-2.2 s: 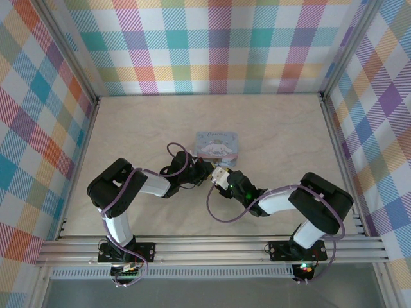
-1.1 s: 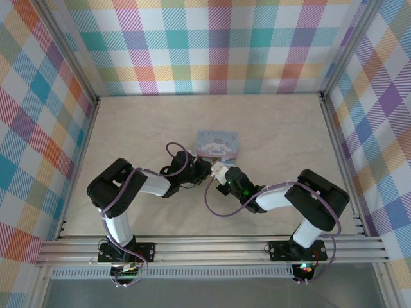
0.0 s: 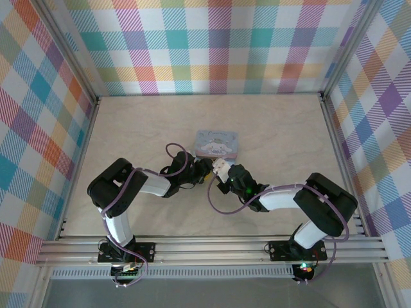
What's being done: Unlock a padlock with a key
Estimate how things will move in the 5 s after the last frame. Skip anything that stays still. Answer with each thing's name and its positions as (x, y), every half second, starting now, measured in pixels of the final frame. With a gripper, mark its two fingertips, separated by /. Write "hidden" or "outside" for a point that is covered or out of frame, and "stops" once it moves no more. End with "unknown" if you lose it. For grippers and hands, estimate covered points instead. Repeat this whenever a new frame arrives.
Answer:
robot's left gripper: (212, 168)/(217, 163) (215, 165)/(218, 161) (217, 162)/(218, 161) (218, 161)/(218, 161) (218, 161)/(218, 161) (218, 161)/(218, 161) (218, 161)/(218, 161) (218, 160)/(218, 160) (218, 160)/(218, 160) (213, 160)/(217, 155) (184, 148)/(195, 141)
robot's right gripper: (218, 169)/(218, 169) (218, 169)/(218, 169) (219, 169)/(219, 169) (221, 172)/(227, 166) (220, 176)/(226, 169) (219, 173)/(224, 167) (220, 168)/(220, 168) (221, 166)/(221, 165) (221, 165)/(221, 165) (225, 168)/(225, 168) (223, 170)/(223, 170)

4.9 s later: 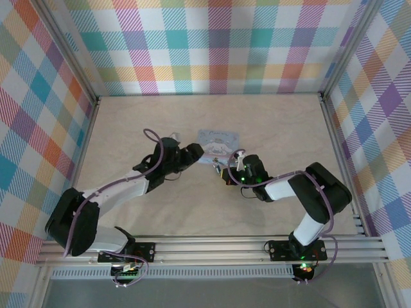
light blue cartoon tin box: (217, 147) (217, 147) (217, 147) (213, 149) (212, 149) (211, 149) stops
small blue padlock: (217, 167) (217, 167) (217, 167) (220, 167) (219, 167) (219, 167) (219, 167) (219, 168) (220, 168) (221, 165) (226, 160)
small silver key: (220, 174) (220, 174) (220, 174) (219, 173) (219, 173) (218, 173) (218, 173) (218, 175) (218, 175) (219, 171) (224, 165)
robot's left gripper: (192, 152)/(201, 146) (184, 140)/(197, 135) (190, 147)/(202, 144) (192, 155)/(203, 153) (191, 157)/(203, 155) (191, 158)/(203, 155) (191, 158)/(203, 155) (191, 158)/(203, 155) (190, 159)/(202, 156) stops
robot's right gripper: (223, 169)/(223, 169) (225, 167)/(228, 168) (226, 161)/(232, 161) (225, 156)/(232, 155) (226, 166)/(233, 166) (222, 163)/(226, 164) (219, 162)/(222, 163) (221, 163)/(222, 164) (223, 163)/(223, 163) (224, 160)/(224, 161) (229, 154)/(229, 154)

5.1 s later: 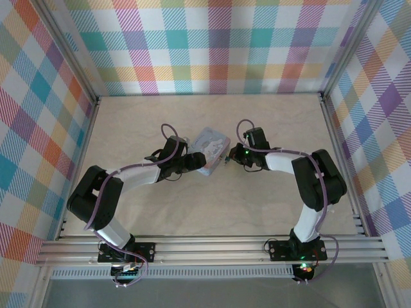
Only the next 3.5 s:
light blue cartoon tin box: (209, 151) (204, 150) (200, 149) stops
small blue padlock: (227, 158) (228, 172) (228, 186) (229, 189) stops
small silver key: (225, 163) (226, 177) (227, 192) (233, 193) (236, 194) stops
robot's left gripper: (192, 161)/(204, 158) (184, 159)/(197, 156) (174, 156)/(190, 151) (160, 144)/(178, 139) (125, 139)/(148, 130) (105, 155)/(128, 145) (113, 155)/(136, 149) (131, 152)/(153, 152)
robot's right gripper: (230, 153)/(231, 153) (238, 157)/(238, 157) (230, 181)/(230, 181) (229, 186)/(233, 187) (238, 167)/(248, 168) (269, 147)/(292, 148) (273, 149)/(295, 149) (273, 147)/(294, 146)

